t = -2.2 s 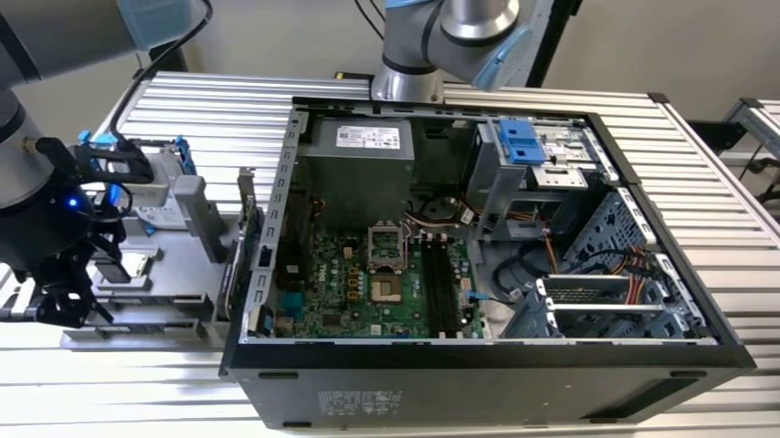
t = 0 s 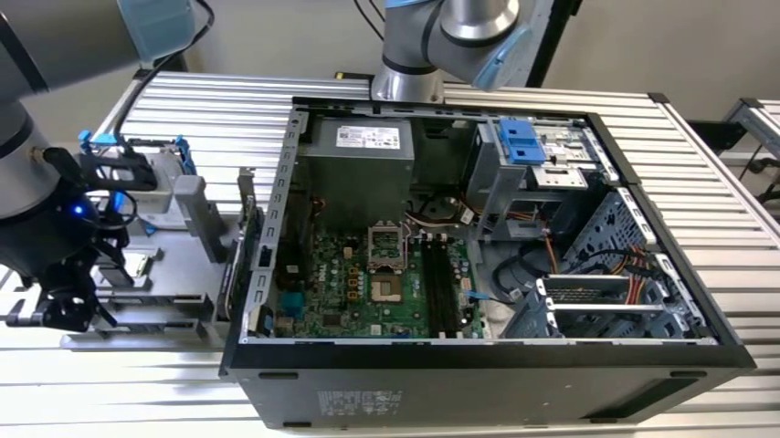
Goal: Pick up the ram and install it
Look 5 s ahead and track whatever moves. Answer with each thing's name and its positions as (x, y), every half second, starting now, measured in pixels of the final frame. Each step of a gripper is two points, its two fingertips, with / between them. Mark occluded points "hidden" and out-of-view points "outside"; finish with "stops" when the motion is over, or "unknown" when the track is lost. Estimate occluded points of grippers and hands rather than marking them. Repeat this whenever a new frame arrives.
gripper: (125, 264)/(91, 339) (125, 265)/(93, 340) (126, 267)/(94, 341) (128, 267)/(95, 341) (128, 268)/(96, 341) (130, 270)/(98, 343) (131, 271)/(100, 344) (133, 273)/(103, 346) (135, 275)/(105, 348) stops

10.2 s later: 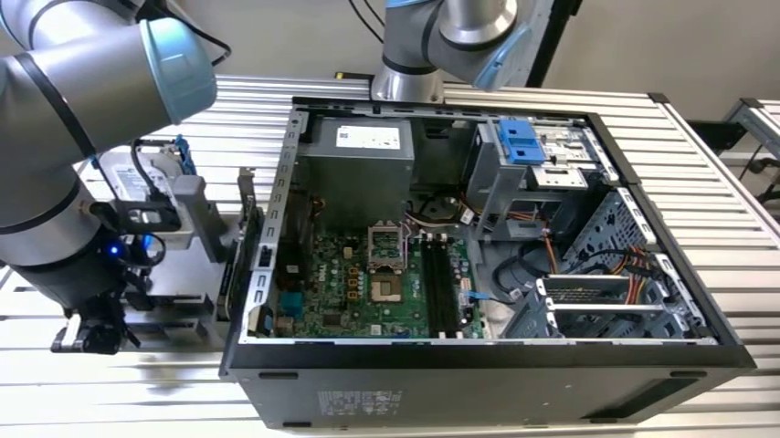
gripper: (146, 290)/(118, 360) (137, 329)/(137, 329) (138, 329)/(138, 329) (138, 330)/(138, 330) (139, 330)/(139, 330) (139, 330)/(139, 330) (139, 329)/(139, 329) (134, 325)/(134, 325) stops

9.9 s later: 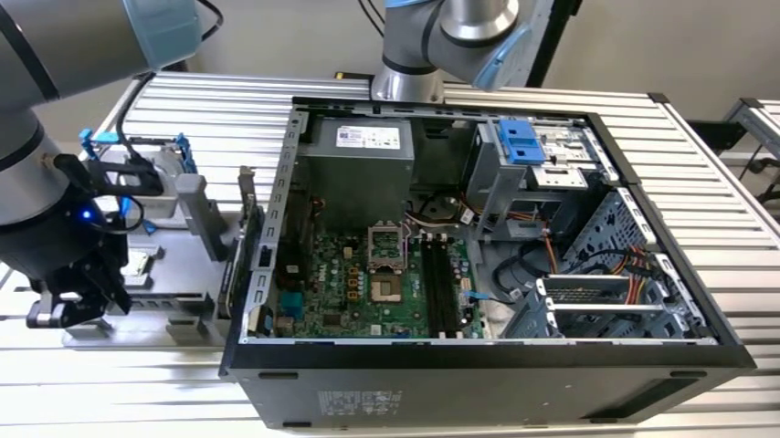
RAM stick: (121, 304) (119, 302) (118, 301) (117, 299) (115, 297) (114, 296) (113, 295) stops
gripper: (120, 309)/(120, 309) (119, 307)/(119, 307) (117, 305)/(117, 305) (116, 304)/(116, 304) (115, 302)/(115, 302) (114, 301)/(114, 301) (112, 300)/(112, 300) stops

